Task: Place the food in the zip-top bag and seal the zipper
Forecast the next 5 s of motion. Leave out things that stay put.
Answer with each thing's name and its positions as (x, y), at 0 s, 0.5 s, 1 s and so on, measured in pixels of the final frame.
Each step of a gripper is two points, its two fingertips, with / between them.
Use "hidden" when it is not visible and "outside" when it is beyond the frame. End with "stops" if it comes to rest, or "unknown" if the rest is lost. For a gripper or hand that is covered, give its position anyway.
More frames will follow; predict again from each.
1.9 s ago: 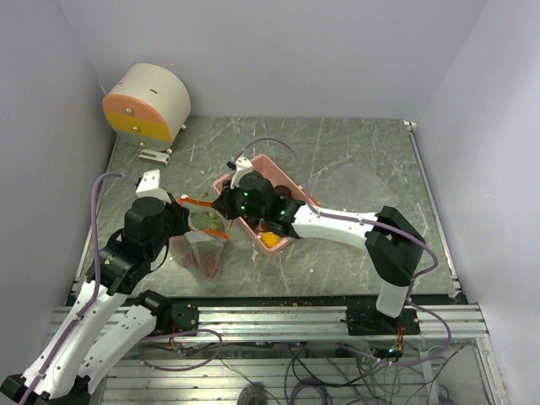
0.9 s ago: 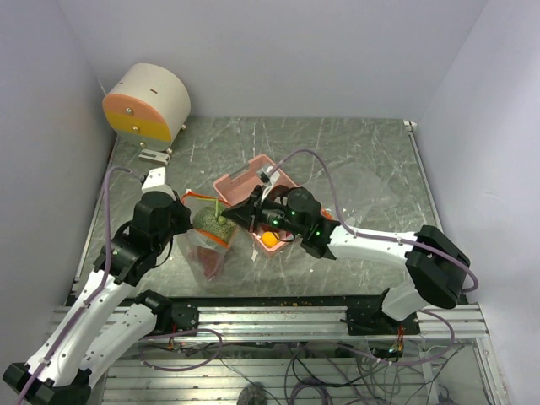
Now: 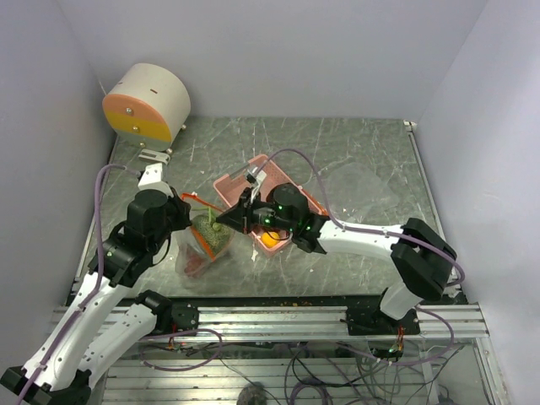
clear zip-top bag with orange zipper: (203, 236) (199, 237) (194, 239) (194, 241) (195, 242) (196, 243) (198, 244) (201, 248) (227, 239) (229, 243) (229, 244)
green netted melon: (211, 232) (204, 233) (200, 236) (200, 238) (201, 240) (201, 240) (204, 243) (205, 253) (233, 243) (243, 245) (242, 247)
bunch of red grapes: (197, 259) (188, 262) (177, 264) (174, 263) (174, 262) (174, 262) (174, 262) (175, 256) (218, 224) (205, 255) (203, 253)
robot's left gripper: (188, 205)/(188, 205) (193, 202)/(193, 202) (195, 209)/(195, 209) (197, 210)/(197, 210) (198, 210)/(198, 210) (200, 209)/(200, 209) (203, 210)/(203, 210) (191, 203)/(212, 202) (181, 191)/(199, 195) (194, 200)/(210, 212) (209, 208)/(223, 223)
robot's right gripper: (217, 218)/(218, 217) (201, 220)/(202, 219) (203, 220)/(212, 213) (204, 195)/(221, 185) (194, 200)/(211, 196) (190, 202)/(206, 199) (193, 204)/(198, 203) (205, 204)/(207, 204) (208, 194)/(208, 193) (214, 206)/(214, 204) (213, 208)/(213, 206)

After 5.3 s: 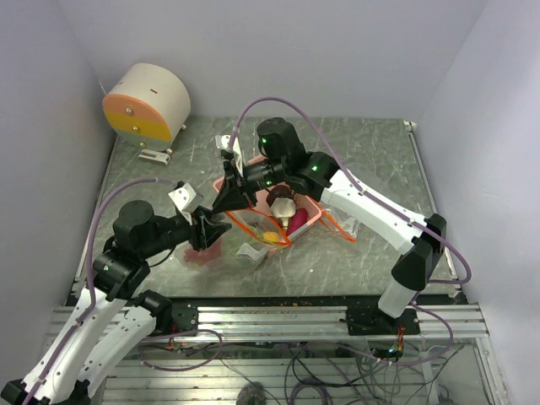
bunch of red grapes: (202, 251) (203, 254) (203, 258) (203, 263) (203, 264) (203, 266) (204, 267) (205, 268) stops
robot's left gripper: (224, 216)/(231, 225) (231, 224)/(231, 224) (226, 223)/(226, 223) (222, 224)/(222, 224) stops
robot's right gripper: (213, 210)/(212, 208) (215, 213)/(214, 212) (223, 203)/(226, 184) (254, 211)/(263, 201) (258, 223)/(265, 216) (264, 230)/(268, 223) (265, 237)/(266, 234) (265, 235)/(266, 233) (256, 227)/(257, 225) (236, 239)/(236, 237) (236, 231)/(244, 214)

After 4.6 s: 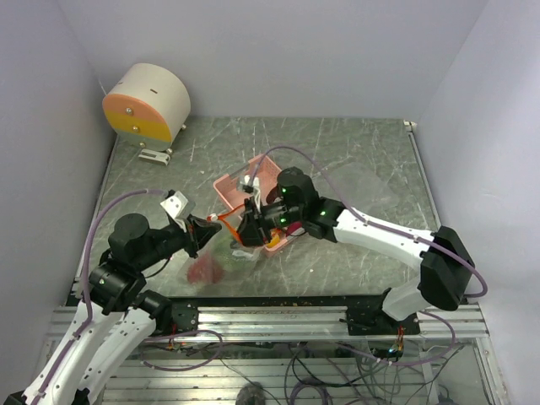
clear zip-top bag with orange zipper: (223, 251) (225, 251) (225, 250) (226, 250) (226, 250) (226, 251) (226, 252) (225, 251) (220, 243) (212, 240) (197, 239)
green netted melon: (234, 252) (237, 251) (237, 251) (238, 251) (239, 251) (239, 251) (238, 251) (236, 249) (232, 240) (224, 236) (205, 232)
bunch of red grapes: (205, 270) (206, 272) (206, 269) (206, 269) (206, 269) (206, 269) (206, 271) (205, 271) (201, 259) (196, 259) (185, 261)
robot's left gripper: (221, 226)/(221, 226) (221, 225)/(221, 225) (220, 226)/(220, 226) (220, 226)/(220, 226) (221, 225)/(221, 225) (221, 226)/(221, 226) (220, 226)/(220, 226) (215, 226)/(215, 226) (192, 218)/(192, 218) (174, 214)/(174, 214) (161, 209)/(161, 209)
robot's right gripper: (230, 246)/(231, 243) (240, 222)/(250, 205) (234, 218)/(237, 203) (218, 219)/(217, 208) (215, 220)/(213, 211) (211, 219)/(210, 213) (211, 218)/(211, 216) (228, 219)/(228, 217) (246, 212)/(246, 210) (257, 209)/(257, 208) (256, 198)/(270, 180)

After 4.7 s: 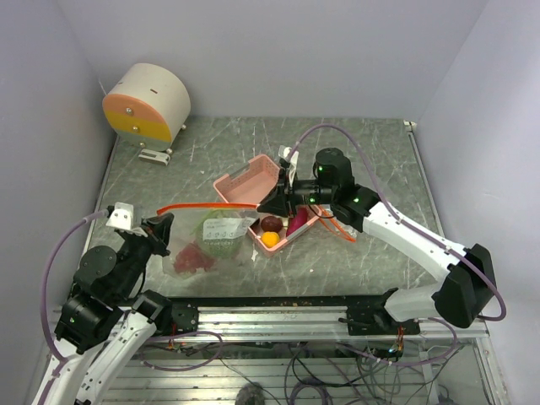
clear zip-top bag with orange zipper: (208, 239) (186, 239) (156, 241) (121, 247) (113, 249) stops
clear zip-top bag with orange zipper: (350, 199) (350, 199) (350, 199) (350, 199) (351, 197) (356, 188) (359, 183) (359, 181) (359, 181) (359, 181) (343, 172)
green netted melon: (220, 234) (192, 231) (158, 233) (125, 239) stops
bunch of red grapes: (193, 259) (178, 264) (165, 264) (157, 260) (150, 259) stops
robot's left gripper: (170, 213)/(170, 213) (150, 200)/(150, 200) (132, 194)/(164, 184) (160, 183)/(191, 182) (161, 183)/(192, 183) (162, 184)/(193, 185) (161, 184)/(193, 185) (161, 185)/(192, 186) (159, 185)/(191, 187) (159, 187)/(191, 189) (164, 188)/(195, 190)
robot's right gripper: (258, 208)/(259, 204) (263, 173)/(288, 162) (320, 187)/(350, 192) (331, 212)/(362, 216) (333, 223)/(362, 225) (341, 216)/(361, 217) (352, 200)/(355, 201) (326, 196)/(356, 192) (329, 195)/(356, 187) (343, 195)/(356, 190) (348, 174)/(349, 174)

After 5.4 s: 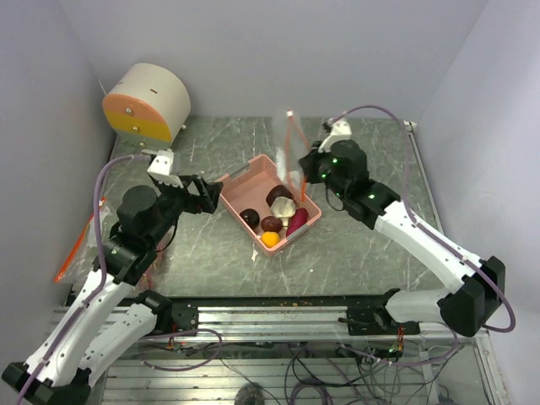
clear zip-top bag with orange zipper: (291, 152) (237, 158) (232, 163) (235, 165) (221, 158) (192, 172) (183, 200) stops
white oyster mushroom: (283, 209) (283, 209) (283, 209) (283, 209) (283, 209) (283, 209) (283, 209) (283, 209) (283, 209) (280, 207) (264, 193)
robot's left gripper: (193, 177)/(221, 183) (215, 163)/(238, 170) (228, 169)/(249, 175) (216, 175)/(231, 177) (197, 168)/(197, 168) (175, 191)/(175, 191) (189, 204)/(189, 204) (195, 204)/(195, 204) stops
robot's right gripper: (299, 160)/(300, 160) (256, 171)/(257, 171) (240, 174)/(241, 174) (242, 173)/(243, 173) (258, 173)/(259, 173) (228, 186)/(228, 186) (221, 202)/(247, 191) (274, 197)/(302, 191) (283, 210)/(306, 205) (288, 208)/(289, 208) (271, 190)/(272, 190)

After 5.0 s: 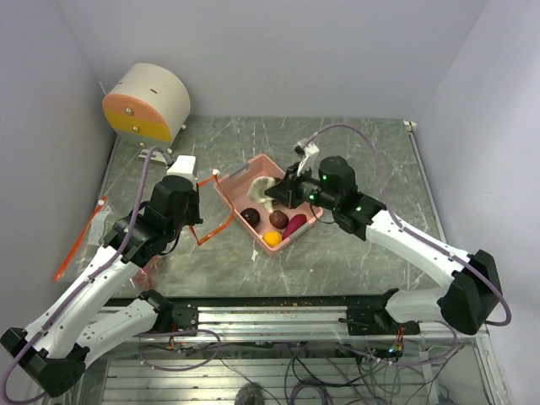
white oyster mushroom: (262, 192) (214, 210) (199, 212) (201, 214) (201, 214) (201, 214) (201, 214) (201, 214) hidden hidden (196, 213)
round reddish-brown passion fruit: (278, 219) (278, 219) (278, 219) (278, 219) (278, 219) (277, 219) (263, 204) (221, 225) (213, 222) stops
robot's right gripper: (266, 192)/(267, 191) (219, 203)/(220, 202) (212, 206)/(232, 195) (260, 188)/(287, 183) (268, 219)/(293, 212) (271, 219)/(284, 215) (253, 203)/(266, 197) (212, 231)/(221, 220) (199, 213)/(218, 198) (215, 209)/(237, 191) (224, 220)/(242, 209)

